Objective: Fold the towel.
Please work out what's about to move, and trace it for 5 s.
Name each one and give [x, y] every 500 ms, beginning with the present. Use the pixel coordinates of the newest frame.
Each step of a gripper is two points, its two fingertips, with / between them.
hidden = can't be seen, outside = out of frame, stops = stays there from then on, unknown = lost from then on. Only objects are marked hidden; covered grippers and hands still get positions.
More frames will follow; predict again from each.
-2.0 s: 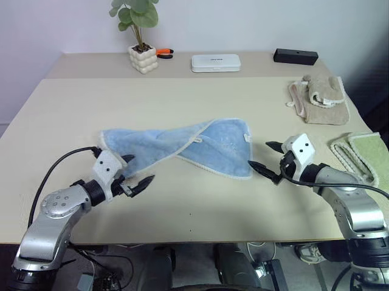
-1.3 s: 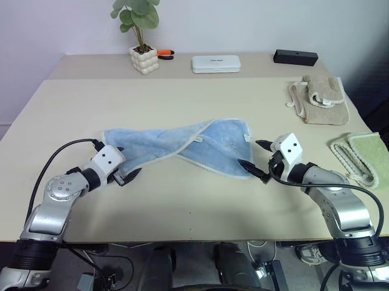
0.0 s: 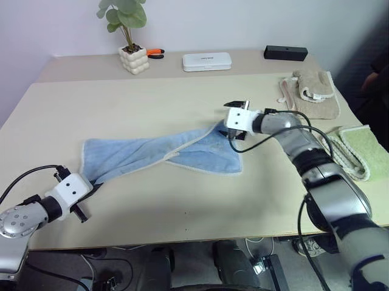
light blue towel: [165, 153] [165, 153] [163, 68] [171, 108] [186, 167] [190, 165] [189, 165] [188, 164] [189, 164] [185, 163] [197, 162]
left gripper: [97, 181]/[103, 183] [97, 182]/[103, 185] [72, 41]/[74, 45] [82, 102]/[86, 106] [102, 176]/[108, 181] [116, 154]/[122, 159] [115, 143]/[124, 153] [109, 133]/[126, 142] [152, 145]/[164, 161] [192, 167]/[200, 188] [191, 164]/[201, 184]
right gripper: [224, 105]/[218, 131] [220, 120]/[221, 123] [260, 23]/[260, 27] [273, 90]/[272, 95] [274, 172]/[273, 179] [265, 153]/[264, 159] [265, 147]/[262, 159] [280, 141]/[270, 158] [279, 175]/[263, 190] [267, 183]/[256, 185] [273, 160]/[273, 164]

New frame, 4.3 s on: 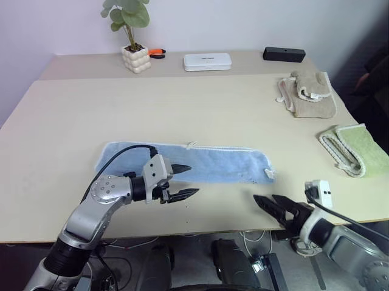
light blue towel: [185, 163] [186, 163] [214, 160] [200, 161] [196, 161] [195, 162] [193, 162] [192, 162] [188, 163] [186, 162] [173, 160]
left gripper: [191, 168]/[199, 189] [192, 165]/[201, 186] [190, 162]/[200, 182] [183, 158]/[194, 177] [181, 158]/[192, 176] [164, 164]/[178, 178] [145, 181]/[164, 183] [147, 166]/[154, 167] [141, 171]/[143, 173] [134, 167]/[136, 169] [115, 160]/[117, 163]
right gripper: [272, 195]/[253, 195] [259, 166]/[259, 170] [294, 151]/[294, 155] [234, 162]/[233, 164] [225, 159]/[214, 175] [228, 152]/[221, 158] [227, 138]/[216, 152] [213, 137]/[203, 163] [207, 141]/[197, 168] [205, 143]/[195, 171] [206, 146]/[195, 174]

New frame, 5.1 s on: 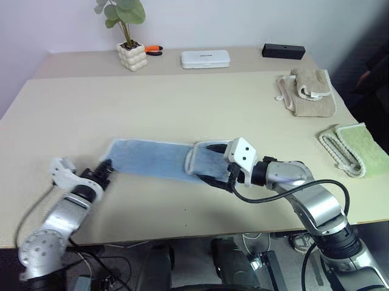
light blue towel: [169, 160] [182, 156] [188, 162] [188, 162] [188, 162] [188, 162] [188, 157] [187, 152] [301, 122] [308, 138] [309, 139]
left gripper: [109, 159]/[111, 162] [170, 129]/[171, 130] [208, 167]/[211, 170] [165, 148]/[168, 151] [177, 154]/[180, 156] [145, 155]/[147, 156] [150, 159]/[152, 161] [155, 162]/[157, 165] [172, 155]/[174, 158] [179, 158]/[181, 161] [170, 150]/[171, 152]
right gripper: [206, 147]/[196, 175] [218, 148]/[205, 172] [252, 145]/[236, 164] [245, 142]/[244, 144] [204, 158]/[203, 161] [233, 151]/[216, 162] [218, 150]/[210, 157] [202, 149]/[203, 152] [316, 130]/[315, 134] [317, 142]/[315, 147] [345, 127]/[342, 133]

